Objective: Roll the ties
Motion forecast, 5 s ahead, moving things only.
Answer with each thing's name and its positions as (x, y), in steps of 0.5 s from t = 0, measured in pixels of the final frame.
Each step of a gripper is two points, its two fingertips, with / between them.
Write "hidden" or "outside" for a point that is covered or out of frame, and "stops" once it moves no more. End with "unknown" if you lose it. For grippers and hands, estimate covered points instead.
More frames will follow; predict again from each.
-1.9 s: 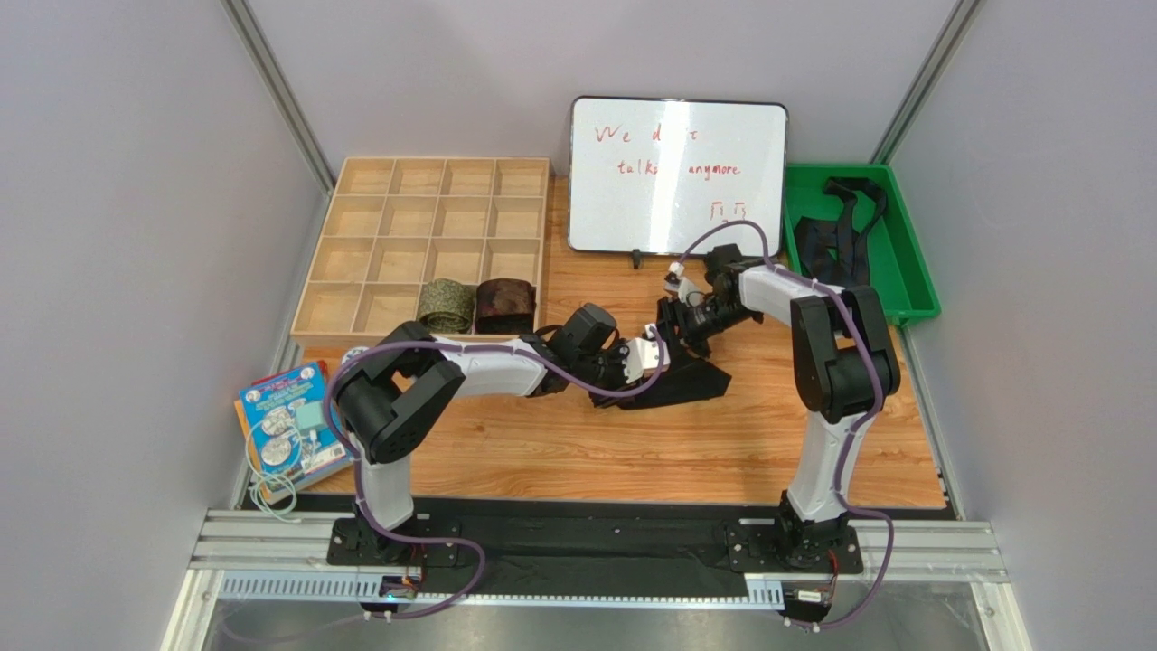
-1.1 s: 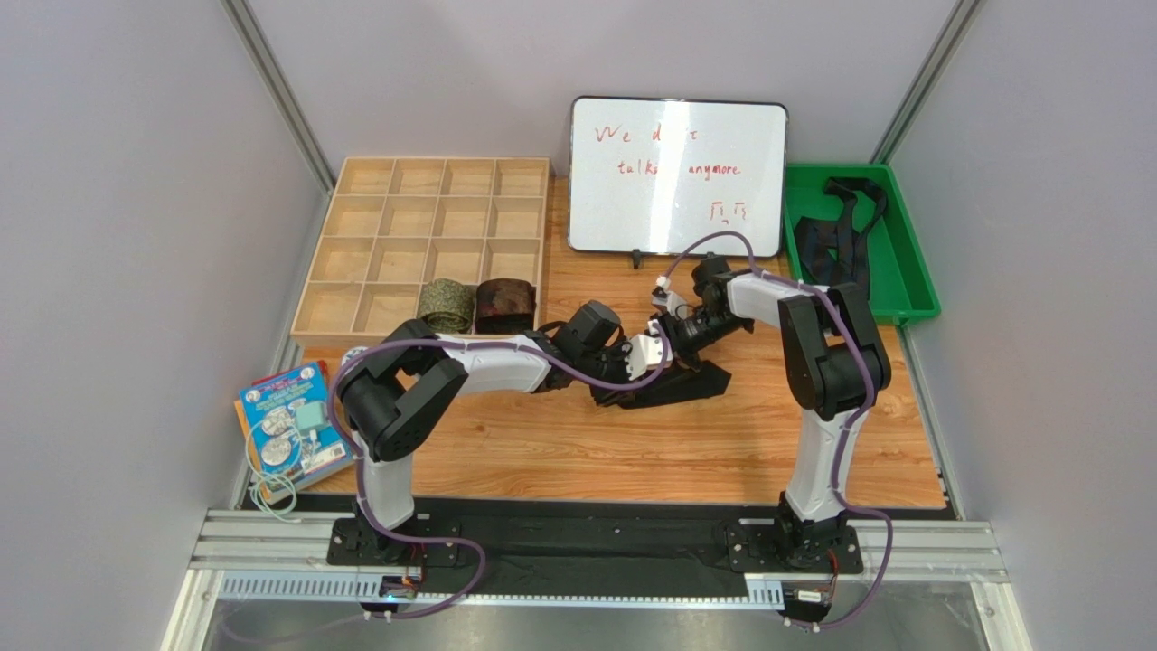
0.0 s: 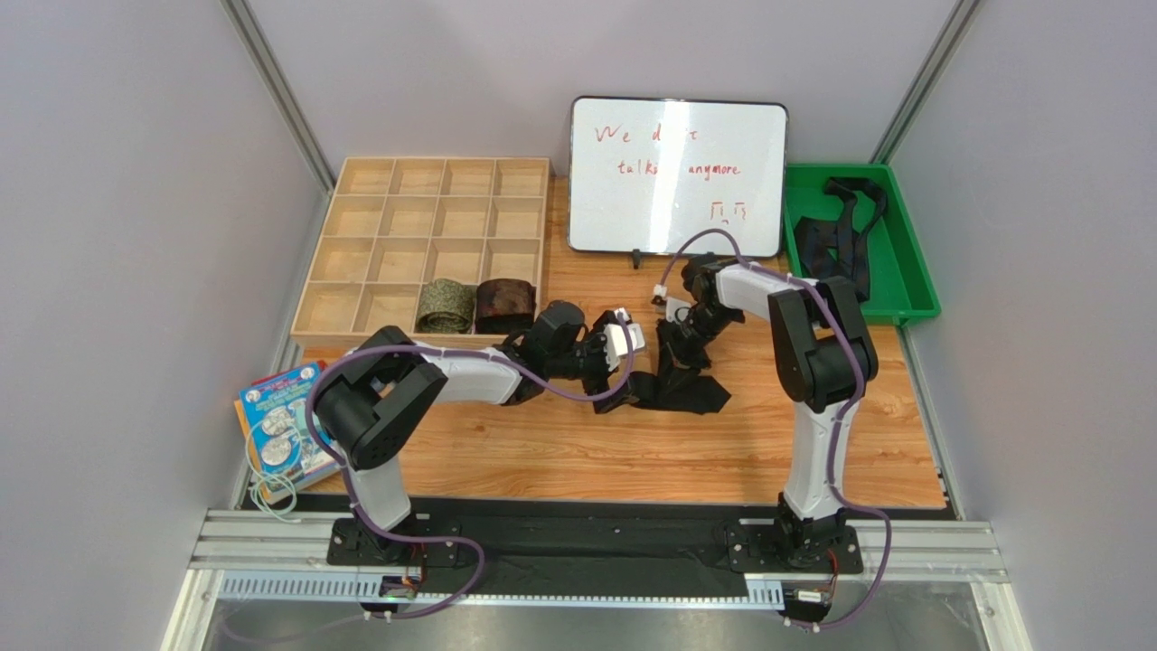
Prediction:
robot's left gripper: (627, 354)/(638, 397) (632, 377)/(638, 411) (642, 392)/(647, 411) (641, 394)/(646, 411) (646, 392)/(650, 410) (648, 393)/(652, 410) (647, 393)/(651, 410) (647, 391)/(652, 410) (639, 386)/(649, 418) (639, 401)/(641, 409) (639, 400)/(642, 410)

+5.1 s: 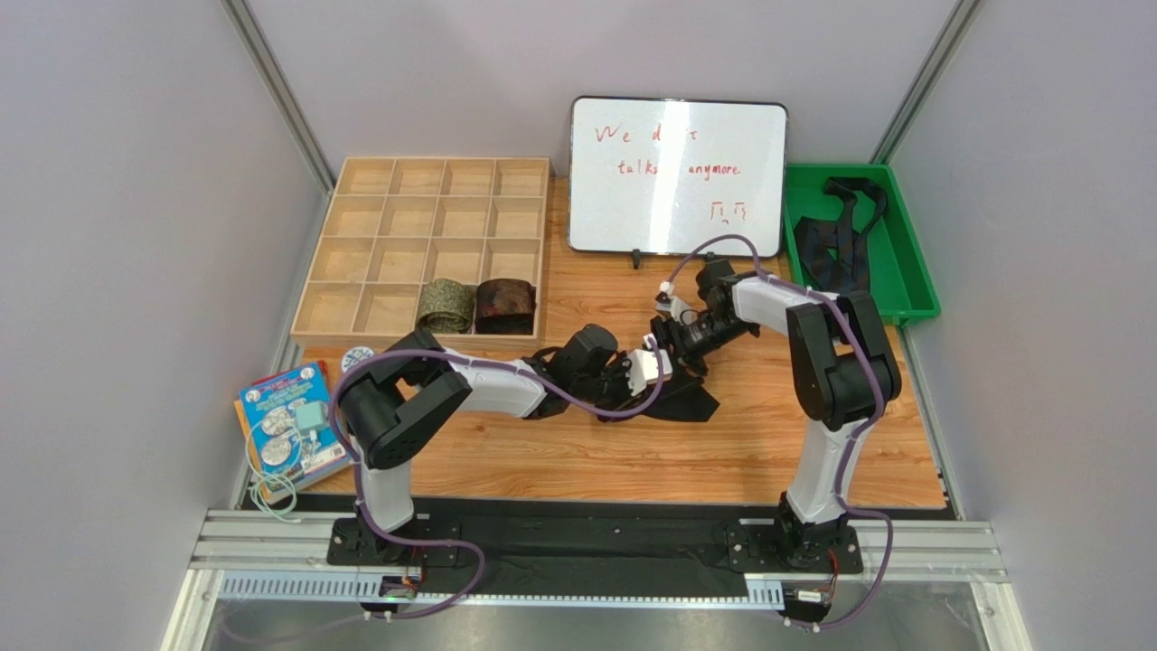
robot's left gripper: (639, 399)/(642, 410) (629, 385)/(639, 415) (601, 392)/(611, 421) (614, 397)/(618, 416) (640, 392)/(644, 410) (640, 393)/(644, 408) (642, 393)/(645, 407) (642, 393)/(645, 407) (631, 390)/(639, 421) (626, 393)/(638, 424) (653, 383)/(667, 407)
robot's right gripper: (639, 389)/(654, 397) (639, 403)/(639, 403) (641, 404)/(641, 404) (641, 403)/(641, 403) (641, 403)/(641, 403) (642, 398)/(649, 399) (660, 368)/(676, 374) (647, 385)/(652, 386) (660, 392)/(660, 392) stops

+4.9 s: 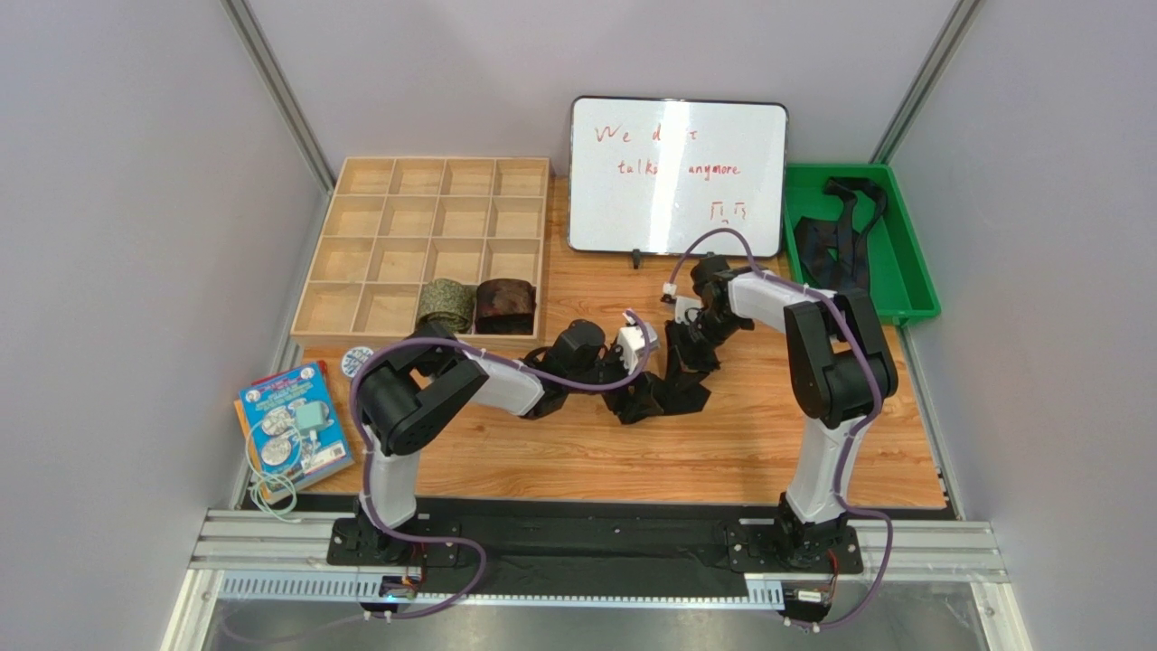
black tie: (671, 392) (671, 389) (671, 389) (671, 389) (668, 387) (662, 384) (653, 365) (572, 292) (515, 236) (517, 256) (519, 264)
robot's left gripper: (648, 384)/(663, 411) (659, 387)/(667, 401) (657, 385)/(664, 401) (657, 386)/(663, 402) (657, 386)/(663, 402) (656, 387)/(662, 403) (614, 372)/(634, 407) (490, 292)/(527, 314) (394, 311)/(441, 318) (393, 325)/(441, 331) (393, 325)/(441, 331)
robot's right gripper: (667, 396)/(667, 396) (665, 393)/(667, 394) (688, 369)/(719, 381) (670, 374)/(696, 398) (659, 378)/(679, 397) (666, 388)/(666, 389) (664, 374)/(664, 374) (598, 308)/(598, 308) (522, 235)/(522, 235) (528, 260)/(528, 260) (528, 268)/(528, 268)

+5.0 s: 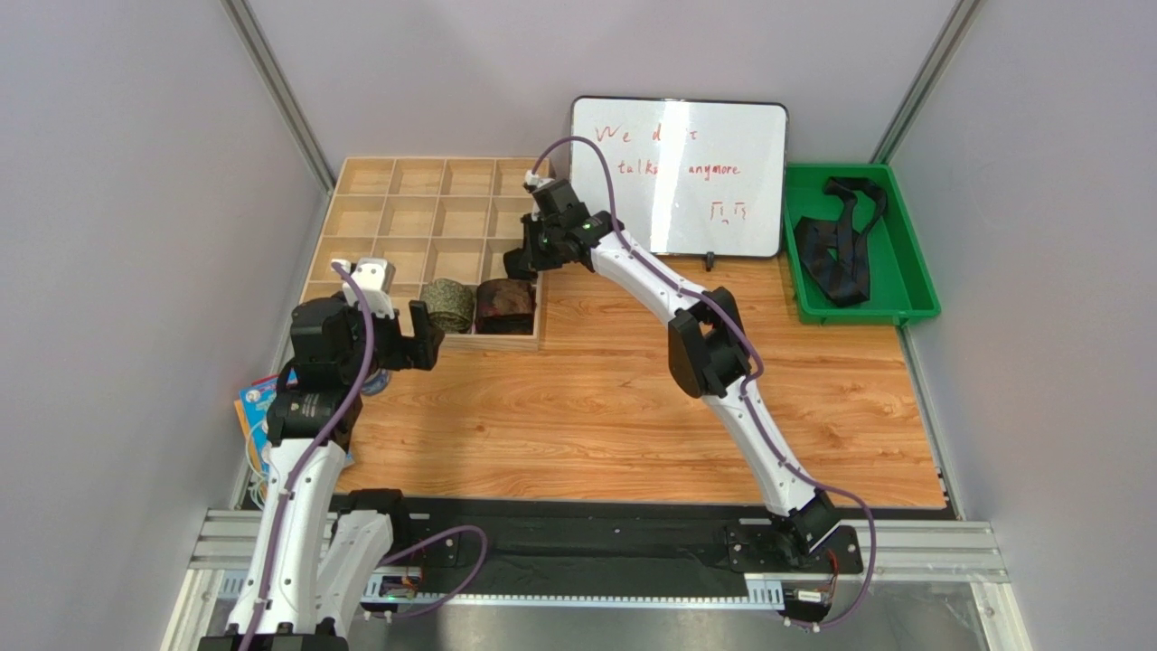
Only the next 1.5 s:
robot's right gripper: (528, 268)/(528, 268) (510, 267)/(536, 265) (500, 258)/(535, 256) (503, 227)/(544, 224)

